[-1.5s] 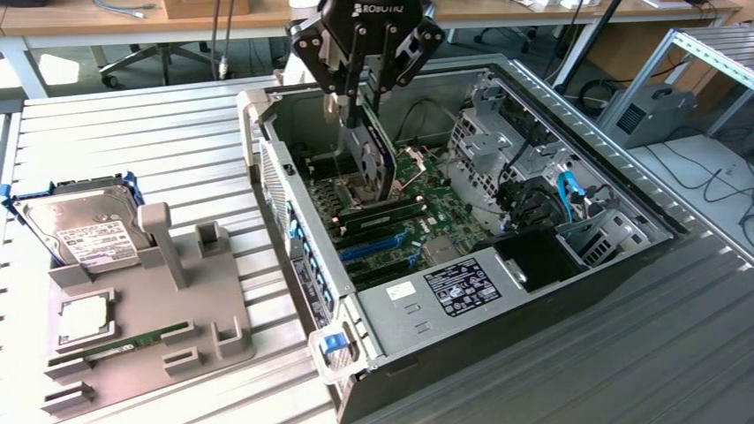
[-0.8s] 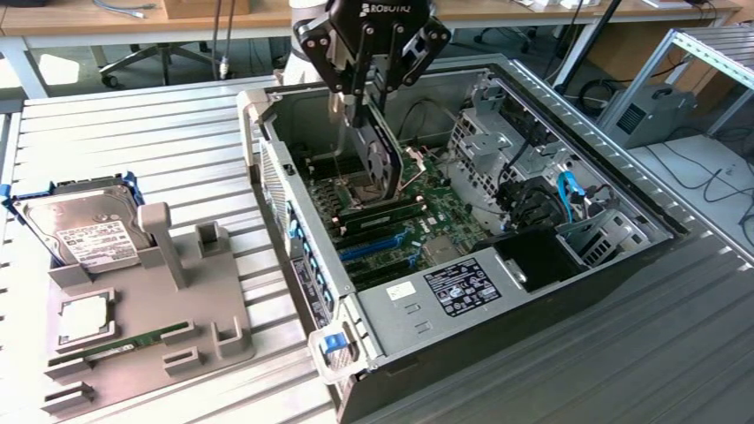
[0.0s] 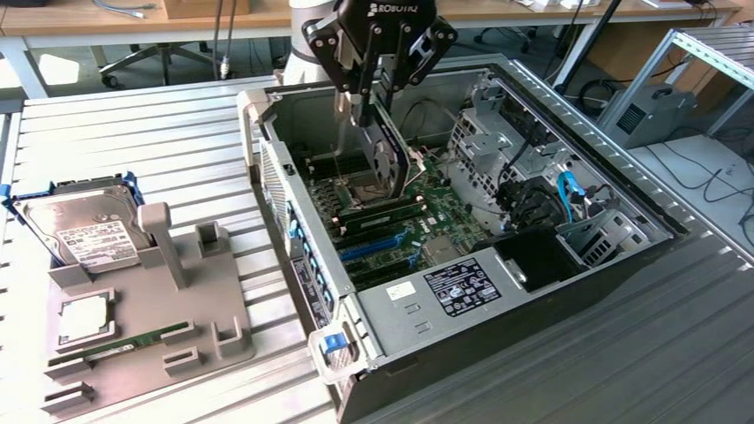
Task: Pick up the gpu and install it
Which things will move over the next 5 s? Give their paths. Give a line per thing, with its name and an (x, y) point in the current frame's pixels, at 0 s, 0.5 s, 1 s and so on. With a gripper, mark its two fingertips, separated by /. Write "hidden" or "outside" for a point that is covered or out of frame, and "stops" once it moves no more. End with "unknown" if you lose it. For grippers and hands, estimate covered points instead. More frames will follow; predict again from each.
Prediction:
graphics card with black fan: (376, 141) (379, 141) (382, 140) (385, 139) (389, 139) (394, 138) (398, 137) (403, 136) (410, 135) (423, 133) (443, 129)
gripper: (379, 119)/(363, 121) (382, 118)/(366, 121) (386, 118)/(370, 120) (389, 117)/(373, 120) (393, 117)/(377, 119) (396, 117)/(380, 119) (400, 116)/(384, 118) (403, 116)/(388, 118) (406, 115)/(391, 118) (428, 113)/(413, 115) (446, 110)/(431, 112)

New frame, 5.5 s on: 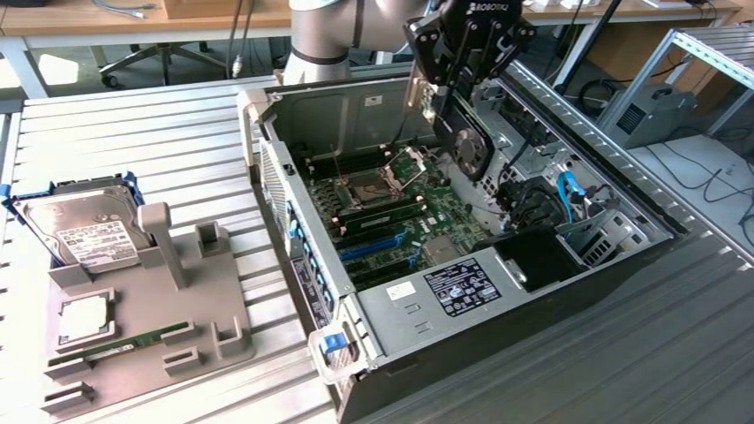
graphics card with black fan: (456, 127) (459, 126) (462, 126) (465, 126) (468, 125) (472, 125) (474, 124) (477, 124) (479, 124) (483, 124) (486, 124)
gripper: (456, 109)/(442, 111) (459, 109)/(445, 111) (462, 108)/(448, 110) (465, 108)/(451, 110) (468, 107)/(454, 110) (471, 107)/(457, 109) (474, 107)/(460, 109) (477, 106)/(463, 108) (480, 106)/(466, 108) (484, 106)/(470, 108) (489, 106)/(476, 108)

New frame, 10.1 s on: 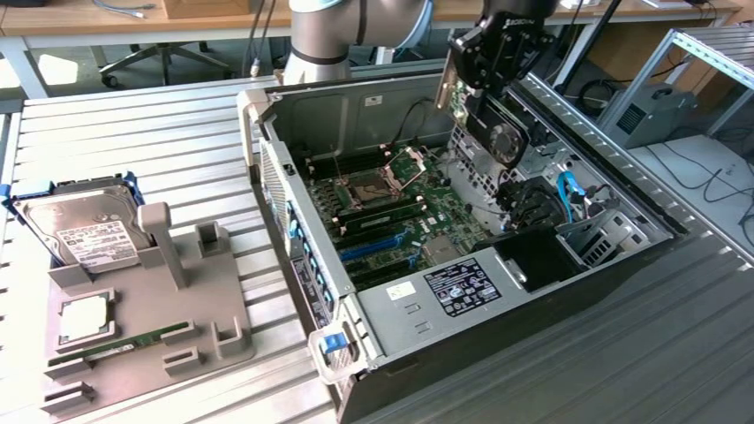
graphics card with black fan: (488, 120) (494, 119) (496, 119) (496, 120) (489, 122) (484, 124) (481, 127) (481, 130) (480, 132) (479, 135) (477, 140)
gripper: (488, 107)/(477, 109) (494, 106)/(483, 108) (499, 105)/(488, 108) (496, 107)/(485, 110) (488, 110)/(477, 113) (481, 115)/(470, 117) (479, 118)/(468, 121) (479, 121)/(468, 124) (479, 123)/(468, 126) (477, 127)/(467, 129) (475, 130)/(465, 133)

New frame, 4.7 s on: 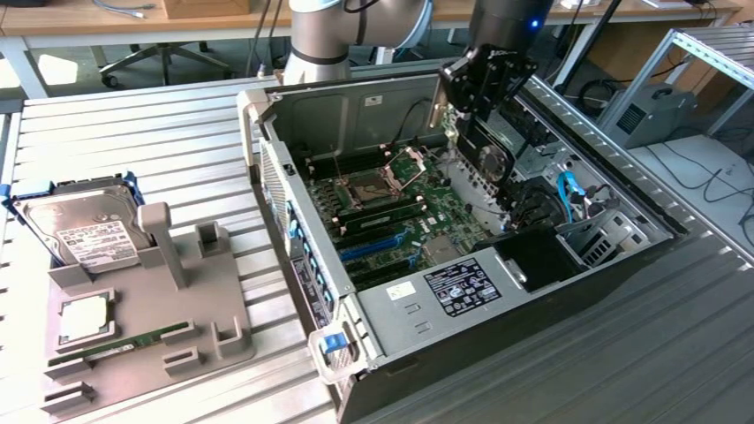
graphics card with black fan: (478, 138) (477, 141) (475, 144) (474, 147) (472, 150) stops
gripper: (476, 128)/(465, 131) (475, 131)/(464, 134) (474, 134)/(463, 136) (473, 137)/(462, 140) (471, 140)/(461, 143) stops

